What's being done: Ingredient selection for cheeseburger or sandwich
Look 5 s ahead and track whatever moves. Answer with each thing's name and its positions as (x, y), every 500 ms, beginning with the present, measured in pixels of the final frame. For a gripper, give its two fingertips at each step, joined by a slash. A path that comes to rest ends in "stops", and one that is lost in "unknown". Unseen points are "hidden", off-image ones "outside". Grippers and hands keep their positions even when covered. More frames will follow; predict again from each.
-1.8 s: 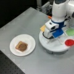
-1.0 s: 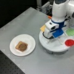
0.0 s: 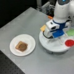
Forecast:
gripper: (52, 38)/(61, 35) (54, 35)/(63, 32) (54, 32)/(65, 30) (54, 25)/(65, 27) (47, 20)/(57, 23) (45, 16)/(54, 19) (44, 17)/(51, 18) (43, 18)/(48, 17) (42, 21)/(47, 18) (42, 25)/(46, 22) (42, 25)/(46, 21)

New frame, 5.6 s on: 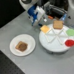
yellow cheese slice: (45, 29) (45, 29) (45, 29) (45, 29) (45, 29) (45, 28) (45, 28) (43, 26) (41, 24) (37, 22) (33, 24)
gripper: (42, 26)/(46, 22) (43, 28)/(46, 23) (43, 28)/(46, 24) (43, 29)/(46, 24) (44, 28)/(46, 25) (45, 27)/(45, 26) (44, 27)/(45, 27) (42, 25)/(43, 24) (40, 23)/(41, 23) (36, 21)/(36, 20) (32, 21)/(33, 21)

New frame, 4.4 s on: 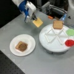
yellow cheese slice: (38, 22) (34, 23) (29, 28) (26, 32) (22, 36) (20, 40) (20, 42) (21, 44) (21, 45) stops
gripper: (37, 21)/(37, 21) (33, 21)/(33, 21) (28, 26)/(29, 26) (25, 30)/(25, 30) (21, 35)/(21, 35) (20, 38)/(20, 38) (19, 40)/(20, 40) (20, 42)/(20, 42) (20, 43)/(20, 43) stops

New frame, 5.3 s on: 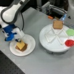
yellow cheese slice: (21, 45) (20, 45) (21, 46) (22, 47) (23, 47) stops
gripper: (20, 43)/(20, 43) (19, 43)/(20, 43) (20, 44)/(20, 44) (19, 44)/(21, 43) (17, 43)/(22, 43) (17, 41)/(22, 41) (20, 36)/(25, 35) (30, 31)/(35, 32) (41, 27)/(47, 30) (47, 25)/(54, 30) (51, 27)/(59, 31)

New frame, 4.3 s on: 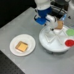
gripper: (45, 26)/(52, 30) (50, 26)/(57, 30) (52, 28)/(60, 32) (53, 30)/(62, 34) (52, 30)/(61, 35) (52, 31)/(61, 35) (51, 32)/(60, 36) (51, 33)/(60, 37) stops

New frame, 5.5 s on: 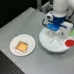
red tomato slice: (70, 43) (70, 43) (70, 43) (70, 43) (70, 43) (70, 43) (70, 43) (70, 43) (70, 43) (70, 42) (71, 41)
gripper: (53, 30)/(62, 34) (53, 30)/(62, 34) (53, 30)/(62, 35) (52, 31)/(61, 36) (52, 32)/(61, 37) (52, 33)/(60, 38) (52, 33)/(61, 38) (53, 33)/(61, 38) (53, 33)/(61, 37) (52, 33)/(61, 37) (53, 35)/(63, 38)

